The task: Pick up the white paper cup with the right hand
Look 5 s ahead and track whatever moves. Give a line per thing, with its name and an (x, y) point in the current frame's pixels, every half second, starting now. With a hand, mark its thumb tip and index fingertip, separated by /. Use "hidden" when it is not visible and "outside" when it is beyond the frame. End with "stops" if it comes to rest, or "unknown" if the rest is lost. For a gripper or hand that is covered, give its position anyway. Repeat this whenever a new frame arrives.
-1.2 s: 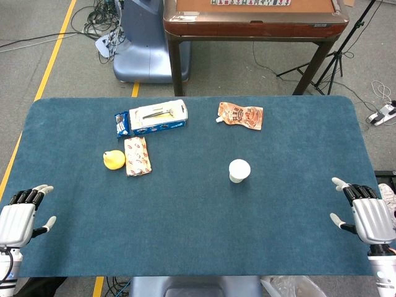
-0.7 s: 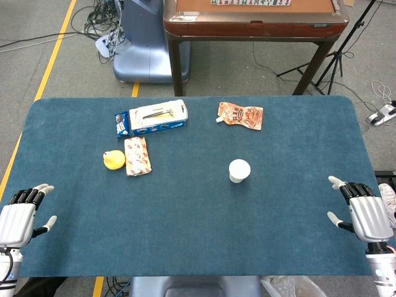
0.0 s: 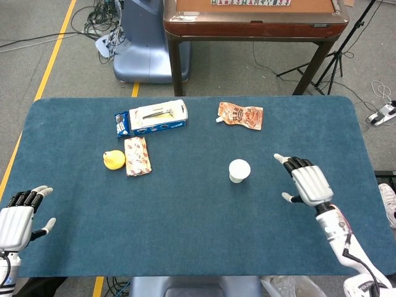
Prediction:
white paper cup: (239, 171) (239, 171) (239, 171) (239, 171) (239, 171) (240, 171) (253, 172) (270, 174) (263, 178) (257, 179) (257, 179)
right robot hand: (283, 194)/(275, 155) (255, 188)/(243, 150) (240, 184)/(227, 148) (236, 183)/(223, 148) (237, 182)/(226, 151) (239, 181)/(229, 155) (253, 180)/(243, 159) (271, 183)/(259, 164) (265, 187)/(250, 163) (262, 189)/(246, 157) (270, 189)/(259, 153)

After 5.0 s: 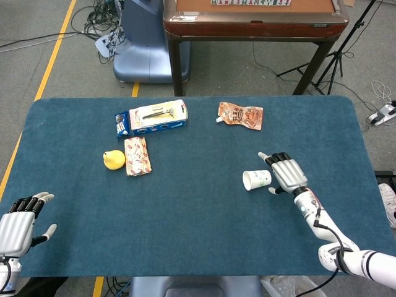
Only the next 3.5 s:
white paper cup: (257, 179) (257, 179) (257, 179) (258, 178) (262, 174) (264, 172) (260, 175) (257, 177)
right robot hand: (270, 189)/(259, 153) (265, 191)/(257, 162) (263, 190)/(256, 167) (263, 184)/(257, 169) (267, 179)/(258, 167) (267, 177)/(257, 167) (262, 179)/(247, 160) (264, 177)/(251, 149)

